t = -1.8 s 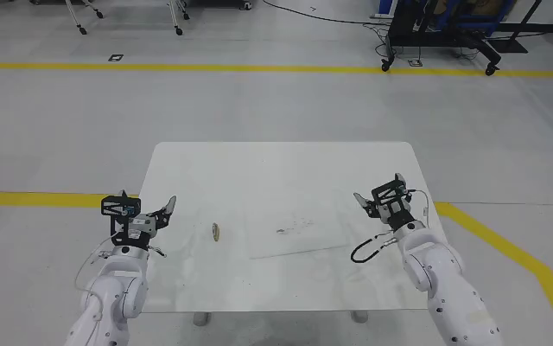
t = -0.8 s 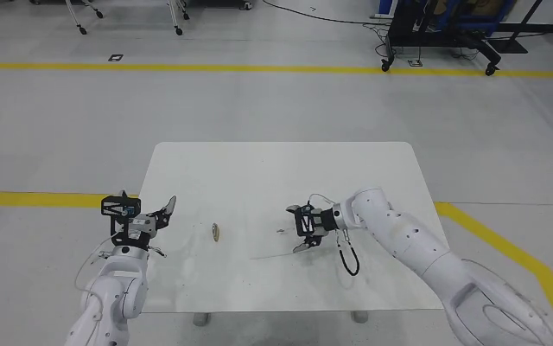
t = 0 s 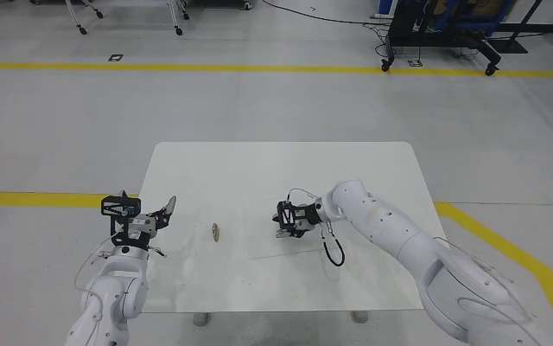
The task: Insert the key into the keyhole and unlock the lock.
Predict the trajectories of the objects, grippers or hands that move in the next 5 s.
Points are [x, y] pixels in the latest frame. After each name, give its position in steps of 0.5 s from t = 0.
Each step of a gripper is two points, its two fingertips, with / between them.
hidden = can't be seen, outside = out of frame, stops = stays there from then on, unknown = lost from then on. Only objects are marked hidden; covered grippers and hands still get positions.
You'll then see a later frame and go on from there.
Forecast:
small silver key: [283, 230] [276, 223] [284, 197] [292, 185] [301, 176] [292, 177] [279, 182] [265, 187] [259, 190] stops
robot's left gripper: [126, 193]/[181, 200] [126, 193]/[181, 200] [126, 193]/[181, 200] [126, 193]/[181, 200] [178, 188]/[206, 199] [216, 198]/[221, 216] [237, 195]/[226, 204] [253, 198]/[254, 202] [250, 194]/[250, 196] stops
robot's right gripper: [278, 240]/[275, 221] [272, 226]/[272, 225] [278, 197]/[278, 197] [292, 180]/[292, 179] [302, 168]/[302, 168] [302, 170]/[302, 170] [280, 173]/[280, 173] [269, 176]/[269, 176] [261, 180]/[261, 180] stops

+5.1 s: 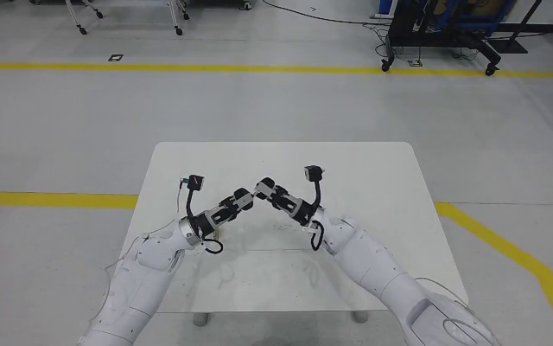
small silver key: [256, 193] [254, 192] [254, 189] [253, 195] [269, 223] [269, 226] [280, 218] [305, 194] [324, 179] stops
robot's left gripper: [252, 195]/[253, 196] [252, 195]/[252, 196] [250, 194]/[250, 194] [249, 199]/[249, 199] [263, 227]/[264, 227] [265, 231]/[265, 231] [265, 230]/[265, 230] [249, 209]/[253, 217] [238, 201]/[242, 212] [172, 215]/[213, 237] [191, 223]/[231, 246]
robot's right gripper: [257, 184]/[257, 184] [255, 183]/[255, 183] [260, 185]/[260, 180] [262, 216]/[269, 196] [281, 231]/[283, 208] [268, 229]/[270, 222] [269, 226]/[269, 226] [281, 201]/[281, 201] [328, 177]/[328, 177] stops

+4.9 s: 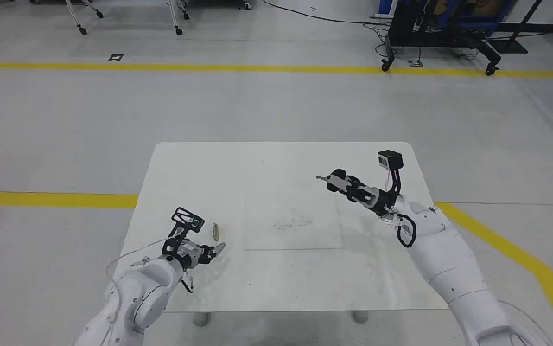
small silver key: [324, 179] [324, 179] [324, 179] [324, 179] [324, 179] [324, 179] [324, 177] [323, 173] [324, 168] [325, 163] [323, 159]
brass padlock: [216, 232] [216, 232] [215, 232] [216, 231] [217, 229] [219, 227] [227, 225] [245, 221] [251, 207] [257, 192] [267, 178]
robot's left gripper: [187, 226]/[228, 249] [196, 223]/[232, 241] [210, 222]/[222, 228] [215, 226]/[216, 226] [210, 225]/[219, 230] [213, 230]/[213, 230] [222, 214]/[222, 214] [247, 215]/[247, 215] [262, 194]/[262, 194] [260, 189]/[260, 189] [275, 169]/[275, 168]
robot's right gripper: [328, 177]/[328, 177] [328, 177]/[328, 177] [328, 177]/[328, 177] [328, 177]/[328, 177] [328, 177]/[328, 177] [328, 177]/[328, 177] [328, 177]/[328, 177] [328, 172]/[328, 172] [335, 161]/[335, 161] [331, 160]/[330, 160] [328, 157]/[328, 157]

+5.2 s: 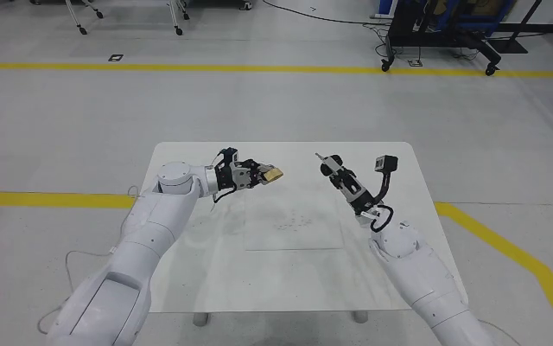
small silver key: [321, 158] [309, 167] [297, 176] [287, 183] [288, 179] [289, 176] [289, 175] [286, 177] [292, 176] [284, 183] [283, 183]
robot's right gripper: [325, 157]/[325, 157] [309, 167]/[309, 167] [297, 184]/[297, 184] [292, 180]/[291, 181] [292, 179]/[292, 179] [285, 182]/[285, 182] [292, 170]/[292, 171] [288, 175]/[288, 175] [290, 176]/[290, 176] [282, 186]/[282, 186] [284, 183]/[284, 183]

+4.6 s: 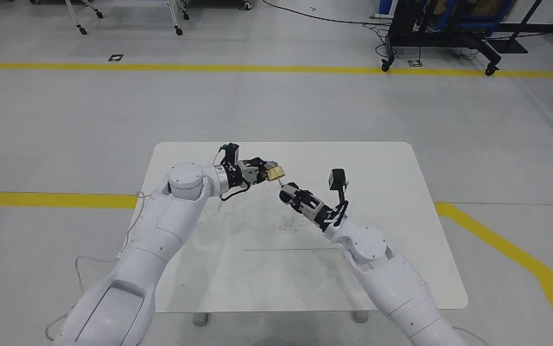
robot's right gripper: [282, 185]/[282, 185] [284, 182]/[284, 183] [287, 179]/[287, 179] [284, 180]/[284, 180] [280, 181]/[280, 181] [283, 176]/[283, 177] [298, 166]/[281, 188] [294, 167]/[276, 191] [285, 170]/[277, 180] [281, 174]/[280, 174] [283, 175]/[282, 176]

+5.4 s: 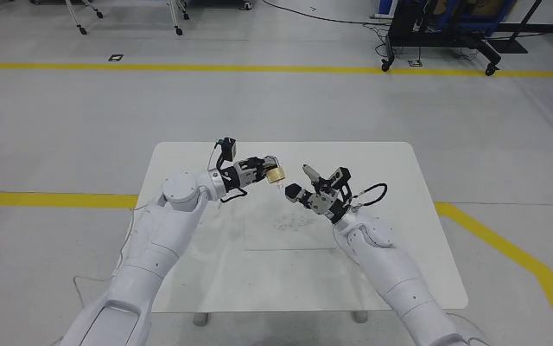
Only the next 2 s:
small silver key: [279, 184] [283, 198] [296, 227] stops
brass padlock: [274, 170] [280, 184] [290, 217] stops
robot's left gripper: [278, 161]/[278, 160] [284, 177]/[284, 177] [290, 211]/[290, 211] [273, 218]/[303, 208] [263, 164]/[290, 168]
robot's right gripper: [307, 164]/[287, 188] [307, 173]/[299, 190] [358, 167]/[341, 184] stops

